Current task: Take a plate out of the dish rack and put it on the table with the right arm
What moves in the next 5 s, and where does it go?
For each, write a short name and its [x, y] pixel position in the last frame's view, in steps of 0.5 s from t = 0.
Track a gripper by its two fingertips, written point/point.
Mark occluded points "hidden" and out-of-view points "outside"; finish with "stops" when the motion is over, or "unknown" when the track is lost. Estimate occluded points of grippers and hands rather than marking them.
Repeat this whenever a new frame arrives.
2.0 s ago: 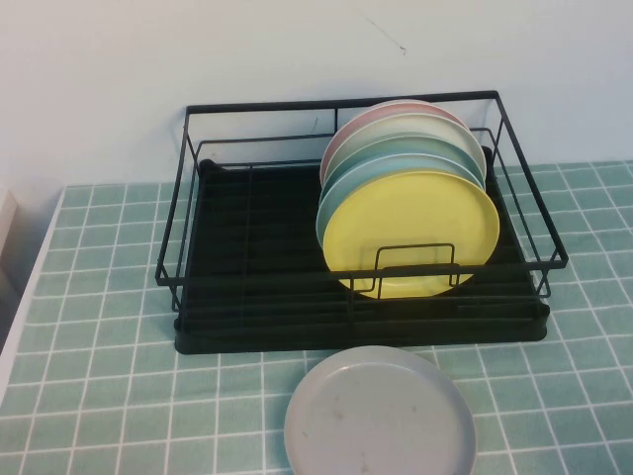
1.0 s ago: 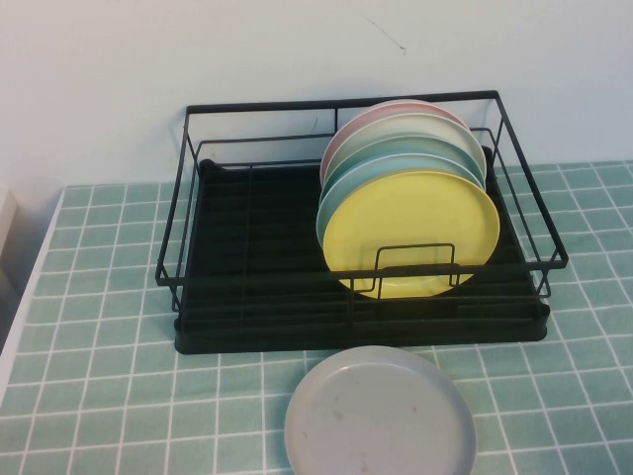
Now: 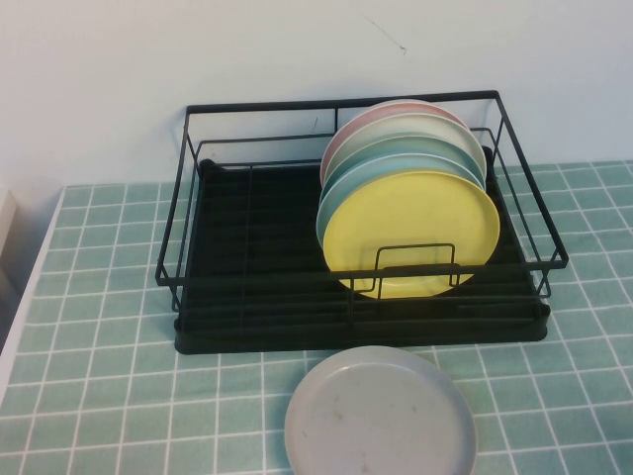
robot's right gripper: outside outside outside [592, 234]/[596, 219] [479, 176]/[490, 127] [453, 203]/[460, 161] [429, 213]/[434, 178] [431, 178]/[443, 128] [428, 203]/[434, 151] [427, 210]/[434, 161] [428, 205]/[434, 170]

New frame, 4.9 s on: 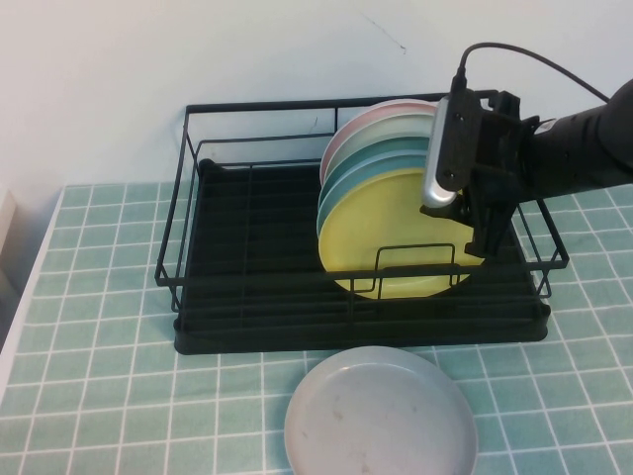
yellow plate: [405, 233] [402, 216] [446, 137] [398, 390] [378, 392] [388, 403] [386, 411] [386, 413] [383, 420] [380, 427] [380, 427]
robot's right gripper: [428, 206]/[434, 165] [433, 178]/[435, 167] [512, 83]/[520, 70] [475, 369]/[483, 367] [438, 377]/[445, 377] [443, 385]/[451, 383] [424, 397]/[451, 388] [439, 412]/[468, 389] [472, 385]/[484, 371] [561, 267]/[562, 266] outside

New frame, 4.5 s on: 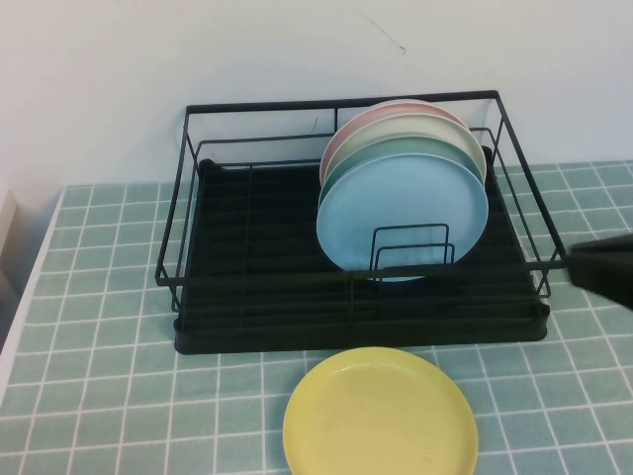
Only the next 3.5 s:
robot's right gripper: [561, 267]/[562, 266] outside outside outside outside stops

